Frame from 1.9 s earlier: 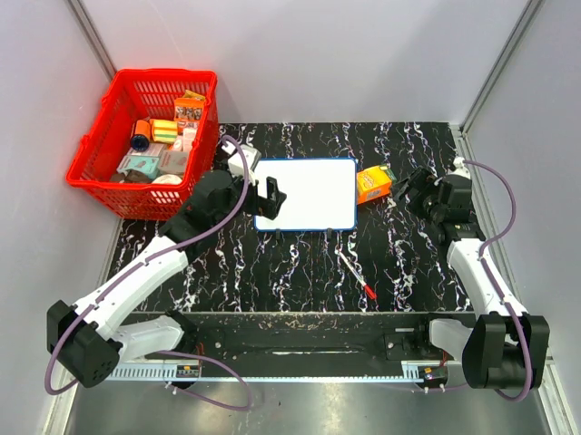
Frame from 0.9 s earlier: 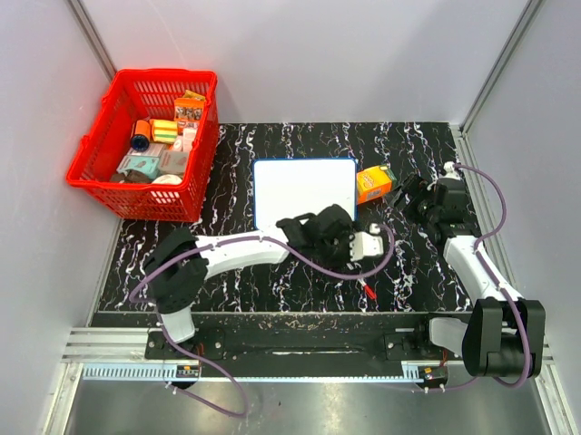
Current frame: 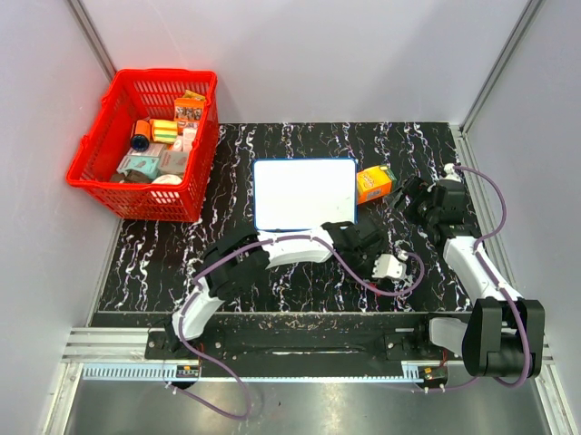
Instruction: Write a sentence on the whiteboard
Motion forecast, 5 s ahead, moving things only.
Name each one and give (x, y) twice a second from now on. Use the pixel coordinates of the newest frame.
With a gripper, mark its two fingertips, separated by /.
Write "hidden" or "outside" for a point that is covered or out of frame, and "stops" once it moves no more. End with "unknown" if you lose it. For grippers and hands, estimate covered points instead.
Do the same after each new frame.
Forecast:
white marker with red cap: (358, 275) (346, 277) (311, 255) (305, 222) (304, 210) (307, 209) (307, 211) (310, 207) (312, 204) (314, 198) (314, 200)
robot's left gripper: (367, 274)/(365, 284) (355, 278)/(355, 278) (320, 251)/(320, 251) (308, 207)/(309, 207) (311, 202)/(311, 202) (312, 200)/(312, 200) (309, 196)/(315, 207) (299, 209)/(308, 225) (306, 227)/(306, 228) (306, 219)/(307, 220) (303, 227)/(303, 228)
robot's right gripper: (387, 198)/(408, 211) (386, 198)/(408, 212) (361, 194)/(380, 201) (331, 191)/(344, 187) (317, 192)/(322, 186) (313, 192)/(315, 190) (313, 192)/(313, 192) (317, 190)/(317, 190) (320, 188)/(320, 188) (314, 200)/(321, 190) (317, 198)/(314, 192)

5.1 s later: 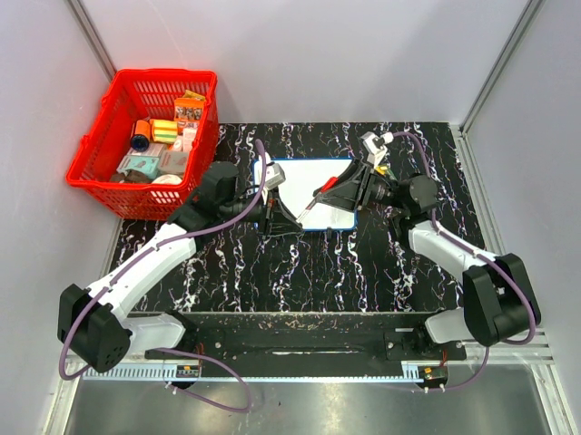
white marker with red cap: (314, 201) (315, 197) (316, 198) (317, 198) (318, 199) (318, 200) (321, 201) (344, 198) (379, 192) (384, 193) (384, 193)
robot's left gripper: (302, 227)/(303, 228) (304, 223)/(304, 224) (306, 224)/(306, 225) (307, 225)/(308, 226) (308, 226)/(308, 227) (308, 226)/(309, 227) (307, 227)/(308, 231) (279, 196)/(297, 214) (262, 197)/(283, 204) (246, 197)/(269, 199) (252, 198)/(271, 201)
robot's right gripper: (317, 197)/(314, 192) (318, 199)/(319, 192) (312, 199)/(313, 194) (311, 197)/(311, 196) (309, 199)/(309, 198) (310, 201)/(310, 199) (310, 205)/(310, 204) (336, 190)/(337, 189) (386, 187)/(388, 187) (382, 187)/(385, 186) (377, 189)/(380, 188)

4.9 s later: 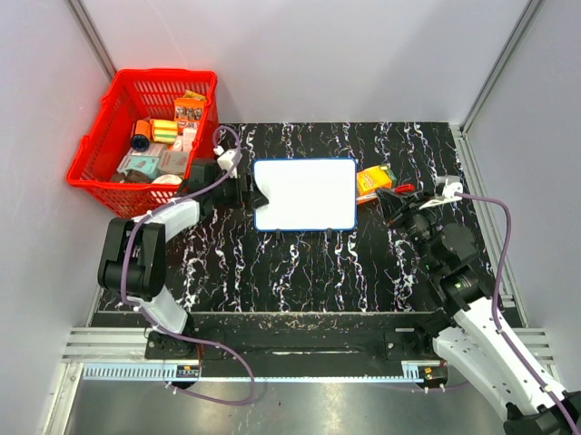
white marker with red cap: (384, 193) (384, 195) (382, 197) (379, 199) (379, 199) (379, 200) (378, 202) stops
blue-framed whiteboard: (305, 194) (309, 195) (308, 198) (308, 200) (318, 213) (328, 225) (319, 217) (307, 208) (303, 206) stops
robot's left gripper: (248, 198)/(268, 200) (268, 206)/(276, 208) (277, 216)/(277, 216) (280, 221)/(280, 221) (289, 235)/(290, 235) (298, 244)/(298, 245) (283, 227)/(283, 227) (274, 227)/(274, 227) (271, 226)/(271, 226) (262, 223)/(268, 225) (250, 217)/(265, 223)
robot's right gripper: (378, 188)/(381, 188) (377, 191)/(379, 191) (376, 192)/(379, 191) (372, 194)/(375, 194) (373, 194)/(375, 194) (374, 195)/(376, 194) (372, 196)/(375, 196) stops

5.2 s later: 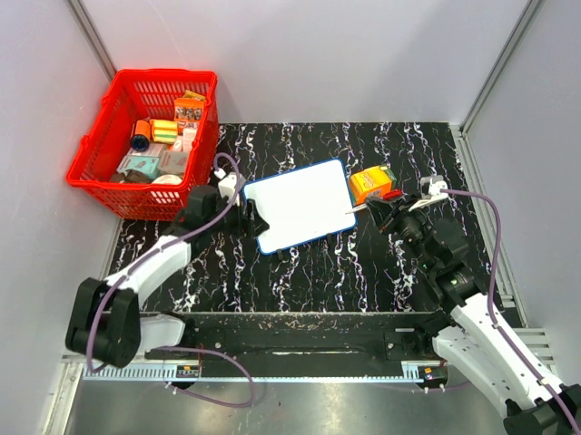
white marker with red cap: (373, 203) (373, 202) (374, 203) (369, 204) (366, 204) (366, 204) (365, 204) (365, 204) (362, 203) (347, 200) (335, 195)
blue-framed whiteboard: (300, 207) (300, 207) (300, 207) (303, 202) (305, 200) (315, 208) (323, 214) (329, 219) stops
robot's left gripper: (251, 220)/(269, 225) (259, 251)/(281, 252) (270, 260)/(285, 260) (279, 253)/(291, 253) (285, 251)/(290, 251) (290, 258)/(295, 258) (299, 268)/(306, 269) (292, 283)/(314, 290) (256, 241)/(278, 241) (259, 229)/(271, 228) (268, 226)/(277, 229)
robot's right gripper: (367, 198)/(370, 197) (367, 198)/(369, 198) (369, 198)/(371, 197) (363, 199)/(365, 199) (360, 199)/(362, 198) (360, 199)/(362, 198) (360, 199)/(362, 199) (359, 200)/(362, 199) (357, 201)/(360, 200) (344, 194)/(346, 193) (328, 186)/(331, 186)

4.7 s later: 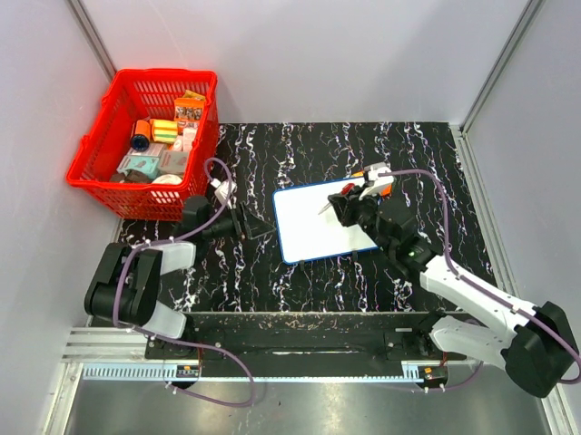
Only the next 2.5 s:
robot's left gripper: (264, 226)/(274, 227) (275, 223)/(283, 226) (282, 219)/(288, 224) (284, 230)/(292, 235) stops
robot's right gripper: (331, 196)/(334, 195) (327, 185)/(330, 184) (318, 192)/(320, 191) (327, 189)/(329, 187) (326, 195)/(328, 194) (325, 196)/(327, 194)

